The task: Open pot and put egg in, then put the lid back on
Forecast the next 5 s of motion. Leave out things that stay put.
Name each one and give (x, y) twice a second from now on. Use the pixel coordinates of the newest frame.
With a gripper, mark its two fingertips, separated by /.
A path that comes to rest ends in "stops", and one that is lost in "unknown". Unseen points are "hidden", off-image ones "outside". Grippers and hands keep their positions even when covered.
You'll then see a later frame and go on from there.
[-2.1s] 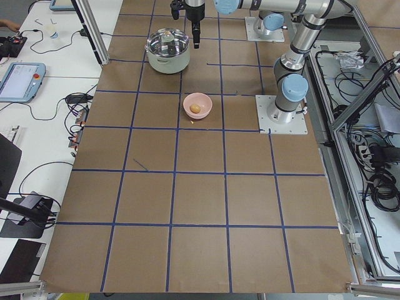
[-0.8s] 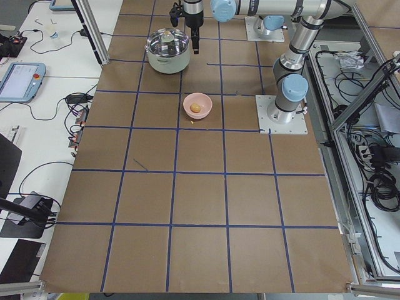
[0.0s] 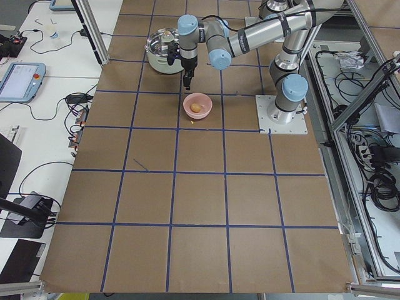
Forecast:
robot's left gripper: (189, 90)/(193, 78) (193, 95)/(197, 84) (191, 99)/(196, 88) (194, 105)/(198, 93) (195, 106)/(199, 94) (195, 111)/(199, 98) (195, 111)/(199, 98) (194, 112)/(199, 100) (193, 113)/(197, 100) stops
robot's right gripper: outside outside outside outside outside outside outside outside outside outside (172, 21)/(173, 12)

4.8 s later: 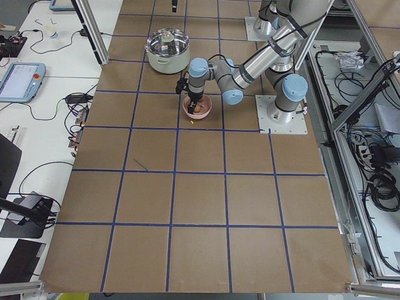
brown egg: (197, 109) (197, 109) (196, 109) (195, 107) (194, 103) (192, 98) (188, 85) (185, 73) (180, 61) (172, 51) (168, 46)
glass pot lid: (168, 41) (168, 41) (168, 41) (168, 41) (168, 41) (167, 41) (166, 33) (165, 24) (164, 19) hidden hidden
robot's left gripper: (192, 113)/(196, 101) (191, 114)/(196, 102) (193, 112)/(195, 105) (192, 111)/(195, 105) (190, 108)/(192, 102) (189, 102)/(191, 95) (187, 95)/(190, 89) (183, 84)/(185, 77) (177, 67)/(179, 60) (168, 53)/(169, 46) (162, 48)/(163, 42)
robot's right gripper: (175, 11)/(176, 3) (167, 33)/(168, 25) (167, 38)/(168, 29) (169, 39)/(170, 31) (167, 38)/(167, 30) (167, 39)/(167, 32) (167, 38)/(167, 33) (164, 32)/(165, 27) (164, 8)/(165, 3) outside outside

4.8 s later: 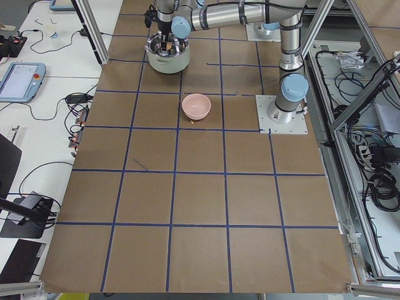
robot's left gripper: (163, 50)/(164, 43) (162, 49)/(163, 43) (160, 51)/(160, 45) (159, 51)/(160, 42) (158, 41)/(160, 29) (171, 43)/(171, 29) (186, 43)/(185, 30) (193, 39)/(192, 26) (195, 38)/(196, 26) (194, 41)/(194, 30) (194, 42)/(194, 30)
robot's right gripper: outside outside outside outside outside outside (173, 16)/(172, 12) (173, 31)/(172, 27) (171, 36)/(170, 31) (170, 38)/(169, 33) (167, 36)/(166, 31)

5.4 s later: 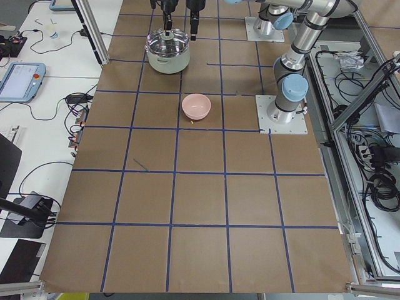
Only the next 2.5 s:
robot's right gripper: (167, 36)/(166, 32) (167, 36)/(166, 31) (167, 35)/(165, 28) (166, 3)/outside outside outside

